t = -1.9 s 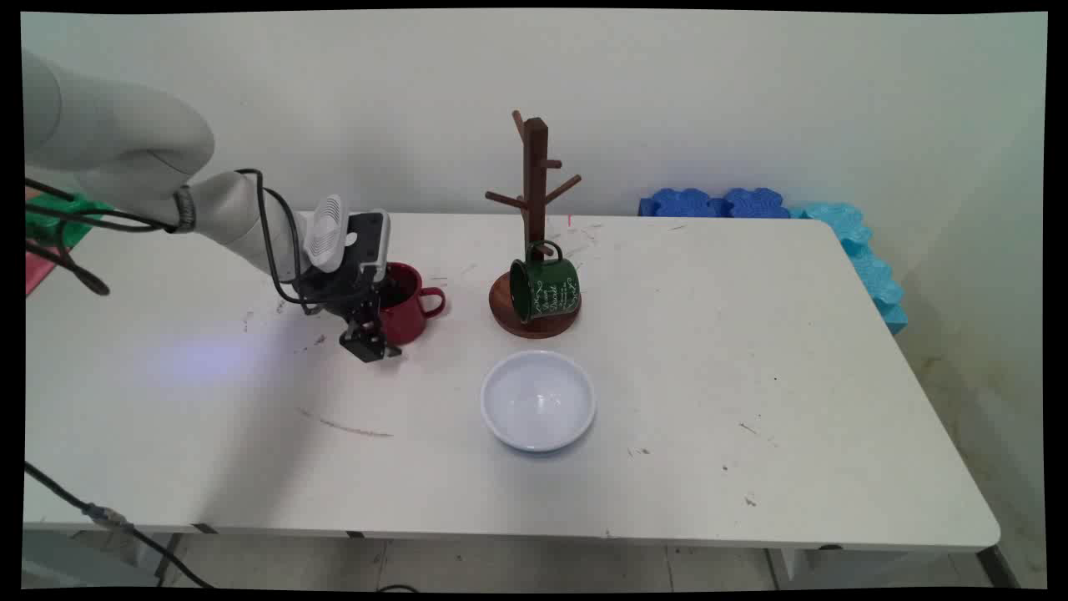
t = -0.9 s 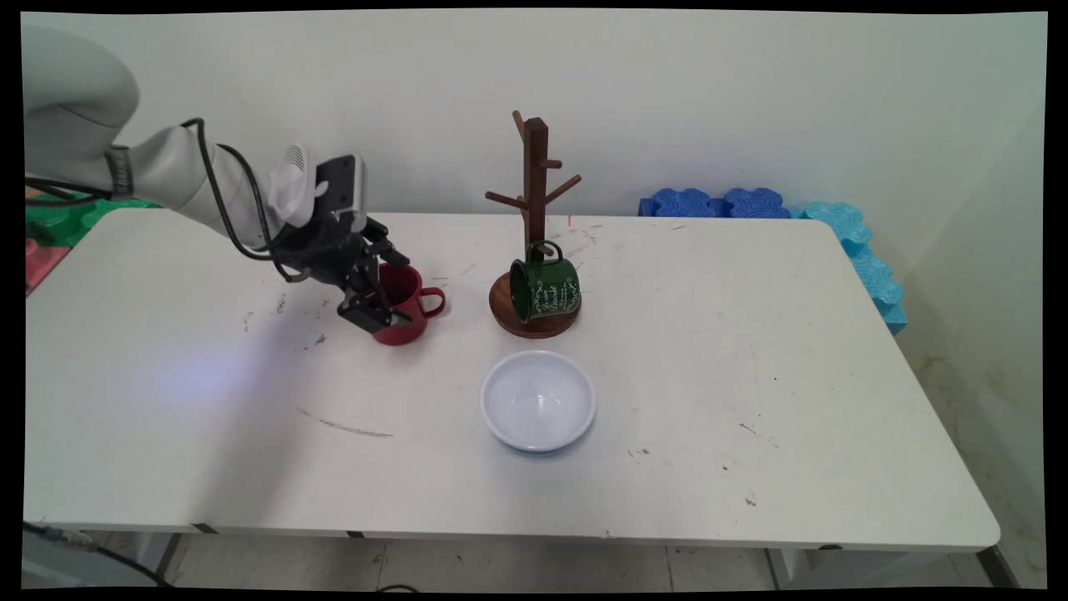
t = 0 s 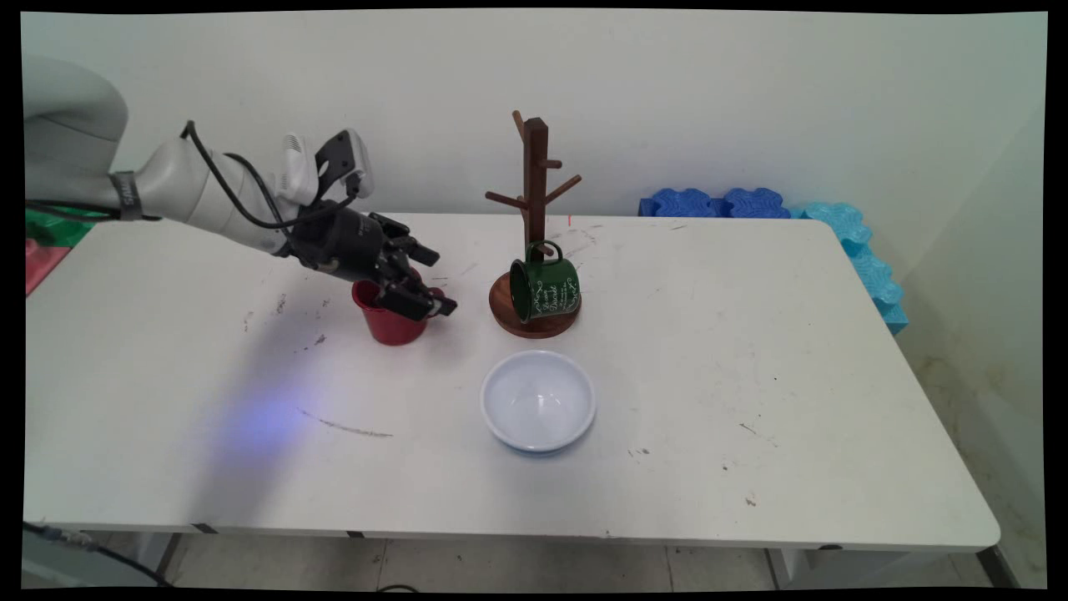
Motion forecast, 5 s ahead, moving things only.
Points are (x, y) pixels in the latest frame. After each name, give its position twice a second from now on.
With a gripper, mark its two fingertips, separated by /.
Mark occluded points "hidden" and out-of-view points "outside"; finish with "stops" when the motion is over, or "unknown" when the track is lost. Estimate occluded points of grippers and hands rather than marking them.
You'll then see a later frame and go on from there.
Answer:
green mug: (546, 285) (546, 285) (546, 285) (546, 285) (546, 285) (547, 285) (548, 284) (551, 282) (554, 279) (561, 284) (567, 289)
robot gripper: (454, 307)/(437, 259) (479, 306)/(456, 265) (505, 310)/(479, 275) (532, 314)/(506, 282) (550, 311)/(527, 284) (561, 304)/(543, 284) (568, 298)/(553, 283) (570, 297)/(556, 282) (572, 296)/(559, 280) (576, 303)/(563, 288) (584, 309)/(569, 294)

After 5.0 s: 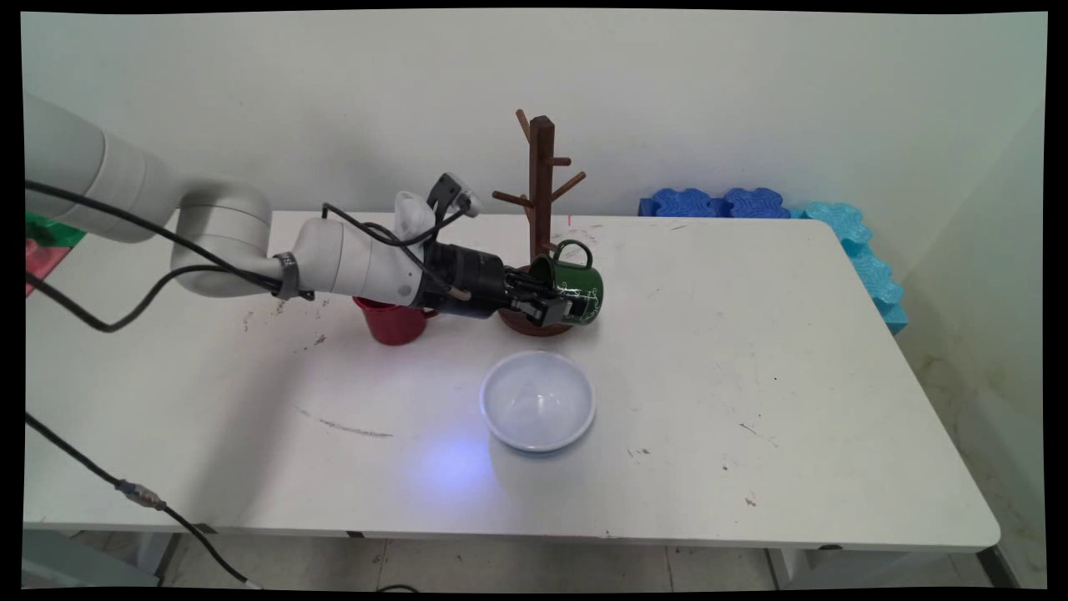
green mug: (567, 289) (564, 285) (538, 277) (508, 273) (472, 282) (439, 296) (420, 314) (418, 326) (424, 336) (426, 340) (427, 344)
robot gripper: (584, 309)/(569, 294) (579, 307)/(566, 292) (546, 300)/(538, 283) (507, 299)/(503, 279) (469, 307)/(467, 287) (433, 324)/(434, 302) (413, 343)/(415, 319) (409, 356)/(415, 332) (412, 364)/(419, 341) (414, 368)/(421, 345) (416, 372)/(422, 349)

